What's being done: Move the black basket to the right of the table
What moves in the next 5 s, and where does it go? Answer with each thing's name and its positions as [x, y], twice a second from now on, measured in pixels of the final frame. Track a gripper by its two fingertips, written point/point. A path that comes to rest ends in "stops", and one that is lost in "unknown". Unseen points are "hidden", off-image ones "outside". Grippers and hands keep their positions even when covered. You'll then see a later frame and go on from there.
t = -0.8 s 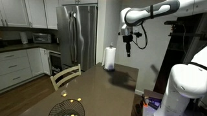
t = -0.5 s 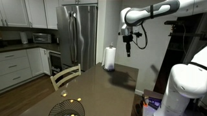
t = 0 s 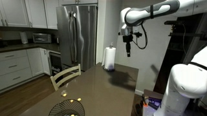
gripper: [129, 54]/[129, 57] [127, 54]/[127, 57] [116, 55]/[116, 59] [103, 62]/[103, 66] [93, 69]/[93, 74] [91, 72]/[91, 77] [84, 81]/[82, 87] [84, 84]/[80, 90] [81, 93]/[77, 99] [78, 100]/[75, 108] [78, 104]/[76, 109]

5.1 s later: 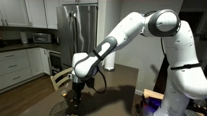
black wire basket: [67, 113] [69, 111] [70, 108] [71, 98] [73, 87] [80, 76] [89, 72] [91, 74] [93, 79] stops
gripper: [78, 104]/[76, 109] [76, 105]/[75, 105] [73, 101]/[72, 102] [73, 88]/[73, 88] [78, 78]/[78, 78] [87, 69]/[87, 69] [96, 66]/[96, 66] [98, 70]/[98, 70] [101, 74]/[100, 74] [101, 71]/[96, 72] [98, 66]/[91, 68]

